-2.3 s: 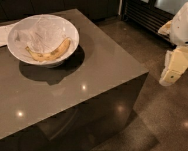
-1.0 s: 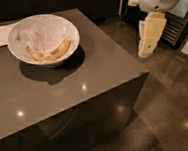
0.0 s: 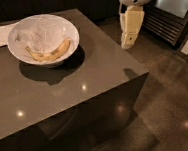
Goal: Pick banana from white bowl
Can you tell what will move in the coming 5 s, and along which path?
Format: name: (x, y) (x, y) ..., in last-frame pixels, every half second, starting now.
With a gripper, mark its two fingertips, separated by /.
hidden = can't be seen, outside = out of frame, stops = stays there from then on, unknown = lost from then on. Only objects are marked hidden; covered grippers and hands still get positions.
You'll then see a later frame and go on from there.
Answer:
robot gripper: (126, 47)/(120, 4) (119, 44)/(114, 5) (110, 40)/(105, 6) (100, 36)/(94, 7) (90, 32)/(84, 8) (86, 31)/(80, 10) (77, 29)/(71, 11) (69, 28)/(61, 14) (64, 30)/(56, 18) (61, 34)/(52, 21) (59, 38)/(48, 23)

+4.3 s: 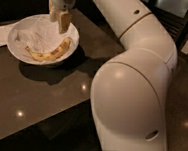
robot gripper: (62, 33)/(53, 21) (60, 37)/(49, 23) (59, 40)/(48, 25) (59, 43)/(48, 27) (61, 45)/(50, 30) (62, 48)/(52, 32) (62, 49)/(52, 34) (62, 50)/(51, 36) (63, 53)/(52, 38) (63, 55)/(52, 40) (63, 56)/(52, 42)

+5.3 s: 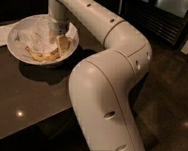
yellow banana: (52, 55) (52, 55) (52, 55) (52, 55) (52, 55) (52, 55) (51, 54) (51, 51) (51, 49) (54, 46) (56, 44)
robot gripper: (62, 57)/(52, 43) (62, 57)/(52, 44) (61, 57)/(52, 45) (61, 57)/(52, 47) (60, 57)/(53, 49) (59, 57)/(54, 50) (59, 56)/(54, 50) (59, 54)/(54, 48) (59, 51)/(54, 45) (63, 49)/(58, 42) (66, 48)/(61, 40)

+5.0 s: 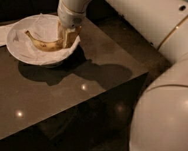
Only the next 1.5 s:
yellow banana: (56, 44) (57, 43) (61, 44) (63, 45)
robot gripper: (66, 48)/(61, 40) (67, 47)/(61, 39) (71, 49)/(66, 40) (75, 51)/(69, 42)

